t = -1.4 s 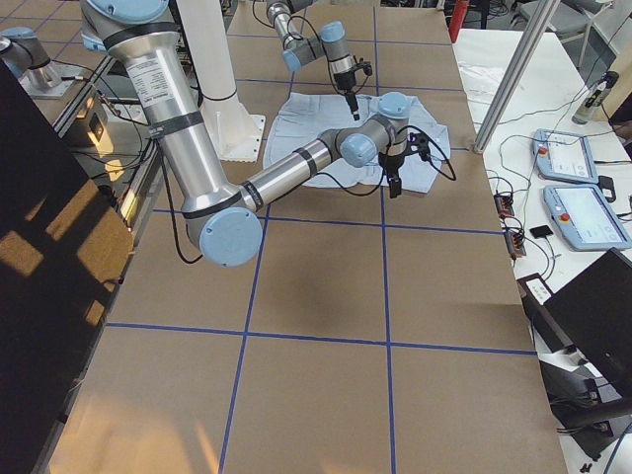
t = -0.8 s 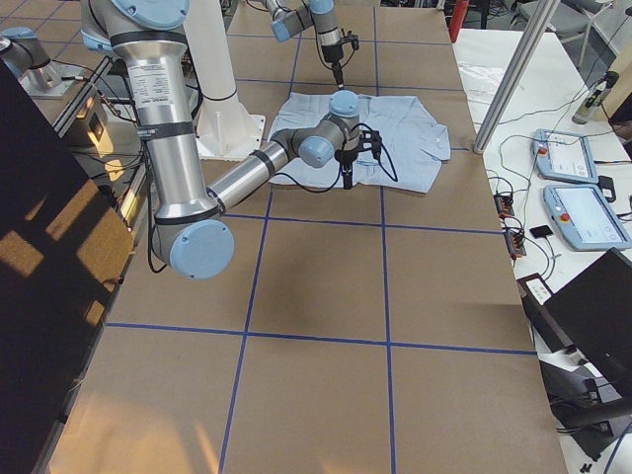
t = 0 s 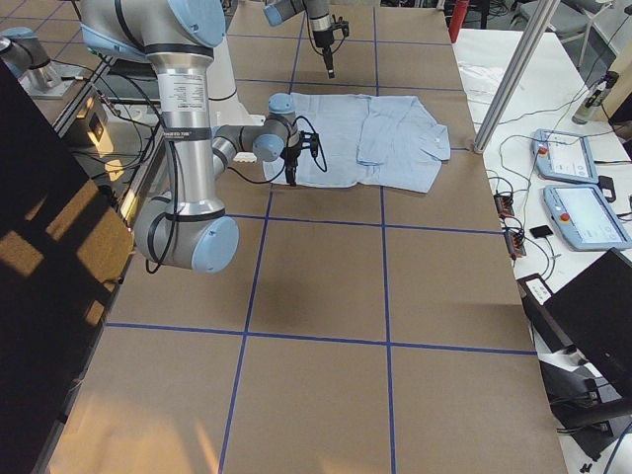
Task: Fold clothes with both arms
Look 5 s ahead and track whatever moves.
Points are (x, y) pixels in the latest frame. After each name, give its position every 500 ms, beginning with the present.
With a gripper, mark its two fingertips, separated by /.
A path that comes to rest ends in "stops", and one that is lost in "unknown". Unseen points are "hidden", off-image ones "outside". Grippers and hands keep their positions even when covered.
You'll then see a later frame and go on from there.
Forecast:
robot's left gripper: (331, 70)/(332, 79) (331, 70)/(332, 79) (330, 71)/(331, 79) (330, 71)/(331, 79) (330, 71)/(331, 79) (330, 71)/(331, 79) (330, 71)/(331, 79) (330, 71)/(331, 80) (330, 72)/(331, 80) (330, 72)/(331, 80) (318, 76)/(320, 85)
robot's right gripper: (296, 167)/(294, 185) (285, 169)/(284, 187) (280, 175)/(278, 190) (277, 178)/(275, 190) (275, 180)/(274, 187) (273, 179)/(273, 185) (272, 180)/(271, 185) (272, 181)/(271, 185) (272, 182)/(272, 185) (275, 179)/(275, 179) (280, 173)/(280, 173)

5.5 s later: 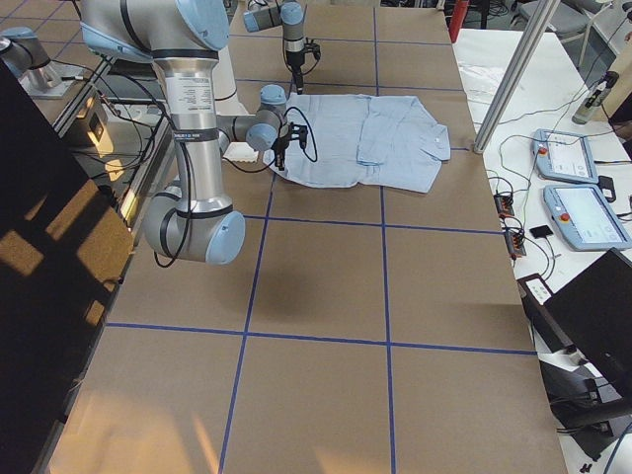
light blue shirt: (357, 141) (357, 141) (357, 141) (357, 141) (357, 141) (358, 141) (359, 141) (361, 140) (365, 140) (371, 141) (378, 141)
robot's left gripper: (296, 85)/(299, 95) (290, 88)/(293, 98) (290, 90)/(292, 100) (290, 93)/(292, 101) (292, 94)/(294, 100) (293, 95)/(295, 99) (294, 97)/(294, 97) (298, 93)/(298, 93) (313, 83)/(313, 83) (329, 68)/(329, 68) (333, 65)/(333, 65)
robot's right gripper: (282, 170)/(282, 170) (283, 169)/(283, 169) (284, 169)/(284, 169) (284, 169)/(284, 169) (285, 170)/(285, 170) (286, 170)/(286, 170) (287, 171)/(287, 171) (291, 169)/(291, 169) (304, 160)/(304, 160) (319, 152)/(319, 152) (330, 145)/(330, 145)

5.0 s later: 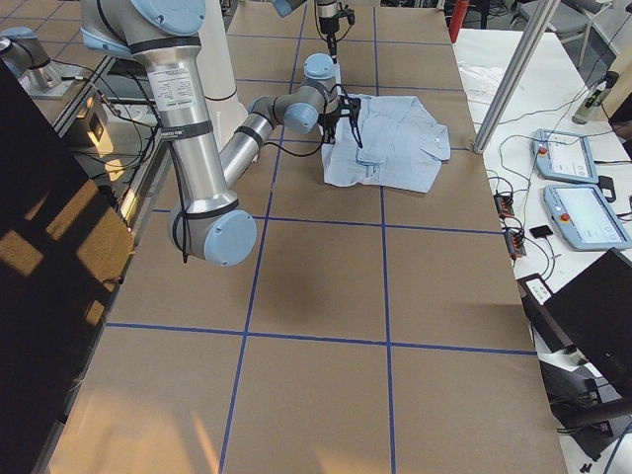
light blue shirt: (378, 141) (385, 141) (391, 140) (396, 140) (397, 141) (397, 143) (397, 144) (397, 144) (397, 144) (397, 144) (387, 149)
robot's left gripper: (334, 64)/(334, 64) (352, 58)/(352, 58) (383, 66)/(383, 66) (401, 74)/(401, 74) (407, 81)/(407, 81) (408, 80)/(410, 82) (410, 71)/(416, 76) stops
robot's right gripper: (332, 144)/(332, 144) (355, 139)/(355, 139) (392, 143)/(392, 143) (414, 148)/(414, 148) (422, 157)/(422, 157) (422, 156)/(421, 159) (412, 150)/(408, 169) (374, 163)/(371, 183) (362, 171)/(360, 188) (359, 181)/(358, 186) (356, 182)/(356, 182)

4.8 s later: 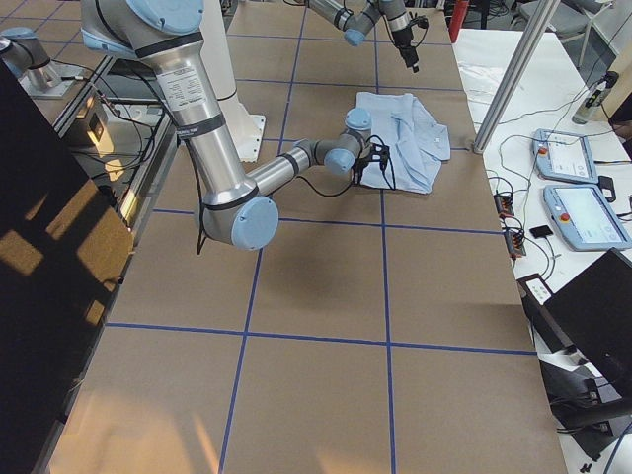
light blue shirt: (397, 144) (374, 154) (351, 164) (328, 174) (320, 175) (312, 176) stops
robot's left gripper: (409, 69)/(416, 73) (409, 68)/(415, 72) (409, 68)/(415, 72) (408, 67)/(414, 71) (402, 68)/(408, 71) (372, 81)/(378, 84) (338, 110)/(344, 117) (333, 117)/(338, 123) (333, 119)/(338, 124) stops
robot's right gripper: (358, 183)/(358, 183) (347, 184)/(347, 184) (309, 182)/(309, 182) (252, 167)/(252, 167) (245, 151)/(246, 163) (295, 137)/(295, 160) (318, 137)/(317, 161) stops

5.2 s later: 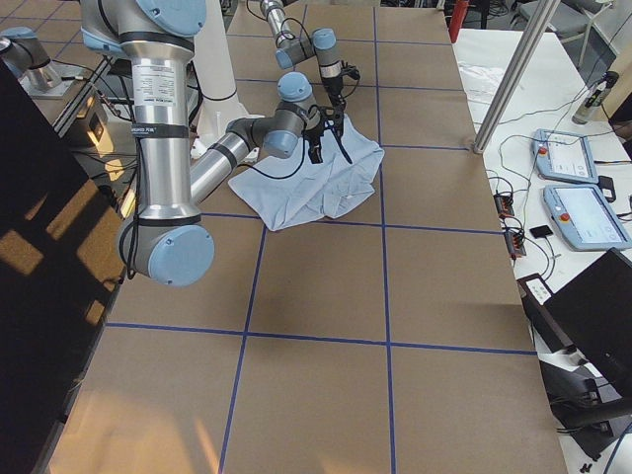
light blue shirt: (312, 174) (331, 164) (349, 155) (362, 148) stops
robot's left gripper: (342, 119)/(342, 119) (382, 107)/(382, 107) (420, 113)/(420, 113) (423, 106)/(428, 111) (409, 86)/(415, 91) (393, 69)/(398, 75) stops
robot's right gripper: (321, 137)/(320, 161) (322, 138)/(321, 162) (323, 138)/(322, 162) (324, 141)/(323, 165) (328, 143)/(328, 164) (318, 132)/(322, 148) (310, 145)/(317, 156) (309, 152)/(316, 163) (307, 154)/(315, 166) (311, 157)/(318, 168) (316, 175)/(324, 186)

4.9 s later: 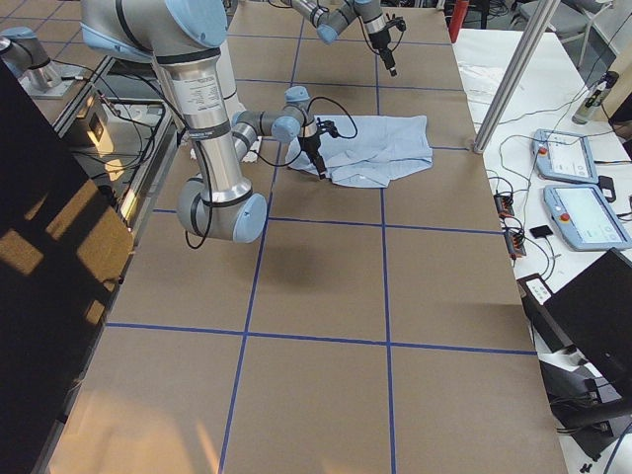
robot's left gripper: (389, 70)/(394, 77) (389, 71)/(394, 77) (388, 71)/(393, 77) (364, 85)/(370, 91) (322, 101)/(330, 107) (301, 107)/(309, 115) (295, 113)/(302, 120) (297, 116)/(301, 120) (300, 117)/(300, 118) stops
robot's right gripper: (315, 169)/(323, 181) (320, 188)/(330, 200) (342, 157)/(352, 169) (337, 141)/(343, 157) (328, 134)/(329, 152) (323, 132)/(324, 150) (322, 132)/(323, 150) (322, 132)/(323, 150) (321, 134)/(322, 152) (307, 133)/(302, 151) (294, 142)/(284, 158)

